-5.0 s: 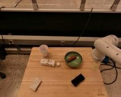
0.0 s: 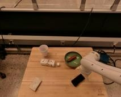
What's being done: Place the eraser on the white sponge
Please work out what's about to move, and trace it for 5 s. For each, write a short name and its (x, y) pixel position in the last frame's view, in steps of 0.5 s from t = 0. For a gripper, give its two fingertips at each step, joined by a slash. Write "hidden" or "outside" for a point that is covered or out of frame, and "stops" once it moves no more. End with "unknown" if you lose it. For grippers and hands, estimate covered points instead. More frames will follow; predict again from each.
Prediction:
robot's right gripper: (88, 81)/(77, 71) (87, 81)/(76, 72) (87, 82)/(75, 73) (87, 83)/(74, 75) (87, 84)/(74, 76) (86, 85)/(74, 77) (86, 85)/(73, 79) (86, 86)/(73, 80) (86, 86)/(72, 81) (85, 87)/(72, 81) (85, 87)/(71, 82)

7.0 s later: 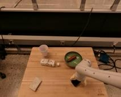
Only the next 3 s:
black eraser: (78, 80) (78, 80) (76, 80) (74, 80) (71, 80) (69, 80) (67, 80)
robot's right gripper: (84, 85)/(71, 80) (79, 84)/(74, 82) (76, 83)/(73, 82) (74, 84)/(72, 84) (73, 83)/(70, 82) (71, 82)/(69, 82) (66, 82)/(64, 81)

